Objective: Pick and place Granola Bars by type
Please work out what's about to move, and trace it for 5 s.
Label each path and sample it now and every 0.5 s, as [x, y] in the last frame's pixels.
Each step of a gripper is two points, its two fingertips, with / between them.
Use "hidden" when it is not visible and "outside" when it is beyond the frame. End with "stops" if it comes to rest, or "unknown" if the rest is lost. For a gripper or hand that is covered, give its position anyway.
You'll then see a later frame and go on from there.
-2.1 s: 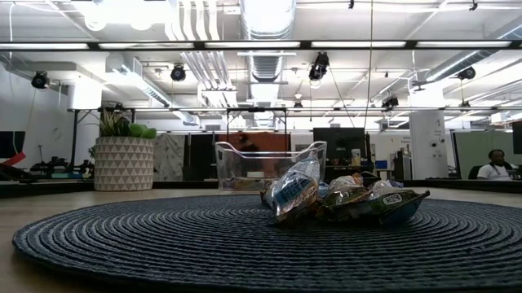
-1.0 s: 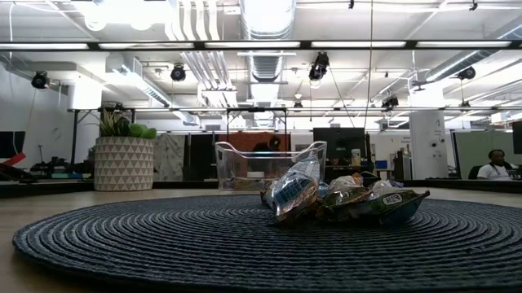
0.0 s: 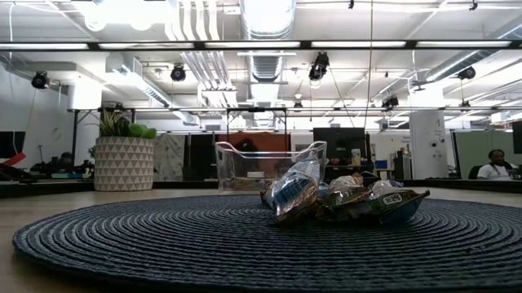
blue and green wrapped granola bar: [393, 204] [393, 204] [393, 204] [393, 204] [393, 204] [393, 204] [393, 204] [398, 204] [408, 203] stops
robot's right gripper: outside [383, 6]/[392, 8] [372, 86]/[428, 92] [353, 150]/[417, 155] [355, 157]/[410, 158] [364, 173]/[416, 170] [367, 177]/[420, 174] [368, 194]/[423, 192] [401, 197]/[461, 189] [392, 183]/[458, 178] [395, 209]/[461, 205]

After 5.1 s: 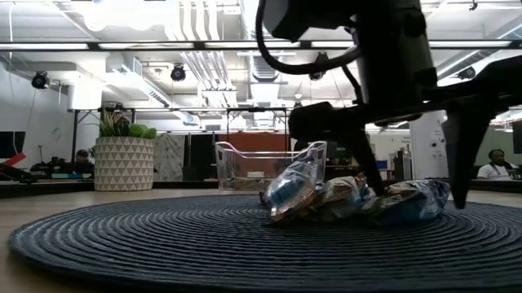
blue and green wrapped granola bar: [407, 203] [399, 204] [386, 176] [369, 128] [345, 80] [323, 61] [303, 70] [299, 80] [301, 91] [300, 94] [297, 104]
silver granola bar with blue label: [290, 190] [289, 190] [294, 190] [302, 190] [308, 190] stops
silver and brown wrapped granola bar: [337, 199] [335, 199] [340, 199] [350, 199] [358, 199] stops
round dark woven placemat: [285, 238] [282, 238] [288, 238] [298, 237] [306, 237] stops
robot's right gripper: [392, 217]/[458, 213] [391, 221]/[440, 219] [407, 219]/[420, 218] [419, 164]/[430, 163] [341, 104]/[351, 104] [318, 82]/[325, 82] [292, 83]/[297, 83] [295, 86]/[299, 87] [300, 98]/[304, 98] [296, 99]/[299, 100] [293, 108]/[296, 109]

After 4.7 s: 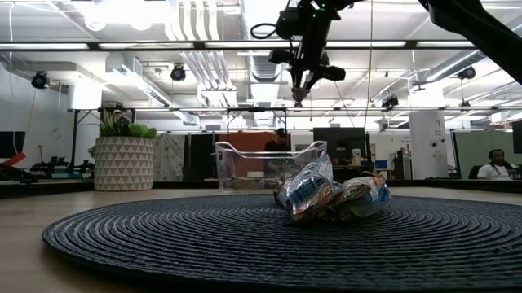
blue and green wrapped granola bar: [299, 94] [296, 116] [293, 140] [290, 149] [288, 149] [287, 150] [284, 166] [283, 176] stops
robot's right gripper: [295, 99]/[299, 100] [291, 120]/[295, 120] [289, 147]/[292, 148] [285, 150]/[289, 150] [283, 149]/[286, 150] [282, 149]/[286, 149] [280, 149]/[284, 150] [277, 148]/[288, 151] [270, 141]/[274, 142] [261, 114]/[261, 114] [257, 64]/[257, 64]

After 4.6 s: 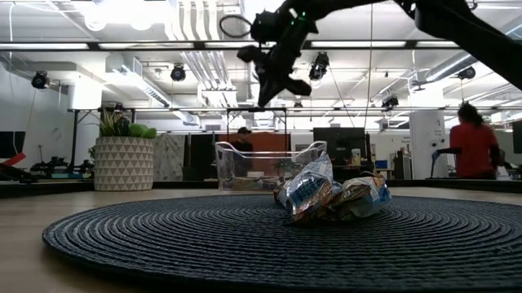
robot's right gripper: [259, 105]/[260, 106] [256, 52]/[257, 53] outside outside outside outside outside outside outside outside outside

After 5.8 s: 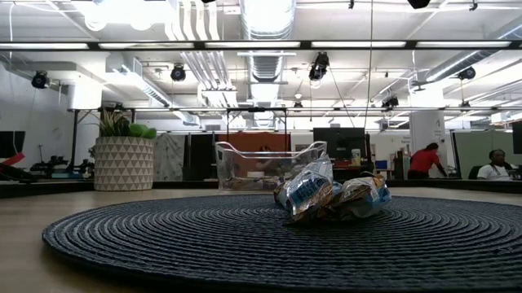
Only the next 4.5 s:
robot's left gripper: outside [254, 5]/outside [234, 50]/[256, 28] [253, 35]/[275, 10] [287, 56]/[315, 33] [271, 114]/[308, 99] [251, 128]/[288, 119] [255, 154]/[290, 145] [264, 163]/[300, 152] [216, 144]/[251, 140]

